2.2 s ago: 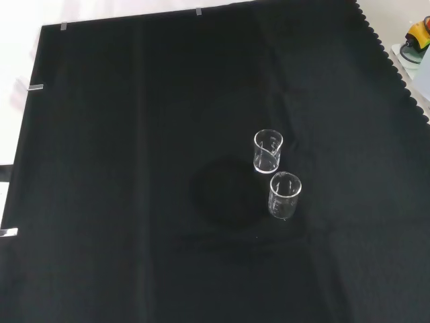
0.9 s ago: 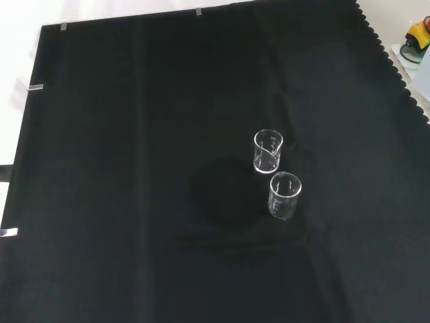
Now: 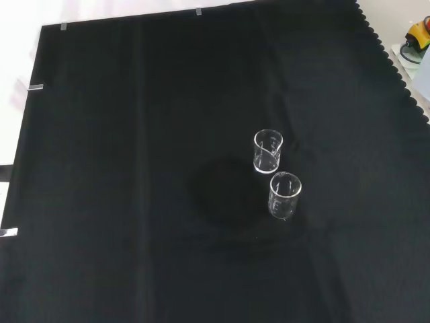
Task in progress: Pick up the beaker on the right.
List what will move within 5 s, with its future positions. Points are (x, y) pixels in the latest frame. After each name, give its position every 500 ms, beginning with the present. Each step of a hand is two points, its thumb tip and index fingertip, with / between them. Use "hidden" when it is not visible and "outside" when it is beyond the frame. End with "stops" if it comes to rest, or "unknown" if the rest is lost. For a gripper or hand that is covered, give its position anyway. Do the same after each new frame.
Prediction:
white and black robot hand: outside outside outside (300, 13)/(252, 4) (293, 36)/(244, 18) (291, 57)/(239, 36) (292, 67)/(239, 49) (294, 78)/(240, 62) (295, 85)/(241, 71) (295, 91)/(241, 79) (293, 100)/(239, 91)

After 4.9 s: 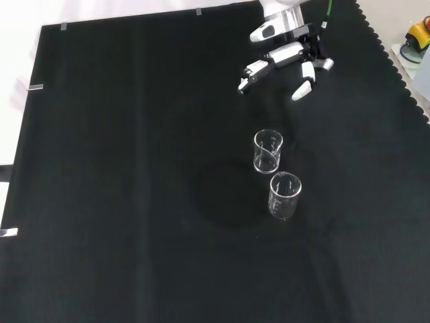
white and black robot hand: (294, 99)/(240, 90) (291, 105)/(237, 98) (289, 110)/(234, 107) (289, 115)/(234, 114) (291, 120)/(237, 121) (293, 127)/(238, 129) (294, 130)/(239, 132) (294, 135)/(240, 138) (292, 139)/(239, 143) (291, 141)/(238, 144) (291, 143)/(239, 148)

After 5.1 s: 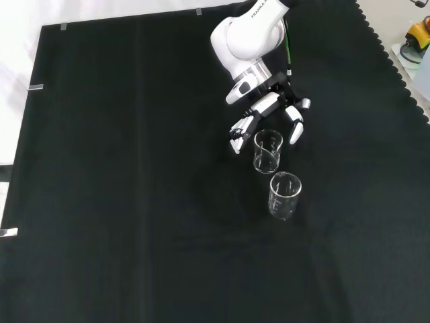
clear glass beaker: (267, 151) (268, 152) (269, 152) (269, 153) (269, 153) (270, 153) (270, 153) (271, 151) (273, 148) (274, 145) (276, 140)
white and black robot hand: (291, 143)/(239, 149) (291, 146)/(242, 154) (291, 150)/(244, 158) (291, 151)/(247, 160) (289, 151)/(248, 159) (288, 152)/(248, 160) (288, 155)/(250, 163) (289, 155)/(253, 162) (290, 154)/(257, 161) (291, 154)/(261, 159) (291, 151)/(263, 154)

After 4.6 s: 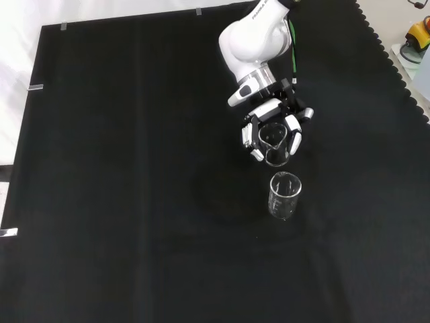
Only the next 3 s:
clear glass beaker: (275, 144) (276, 139) (277, 133) (277, 128) (279, 127) stops
white and black robot hand: (291, 153)/(262, 159) (292, 150)/(263, 153) (292, 147)/(263, 148) (293, 143)/(264, 142) (294, 143)/(265, 141) stops

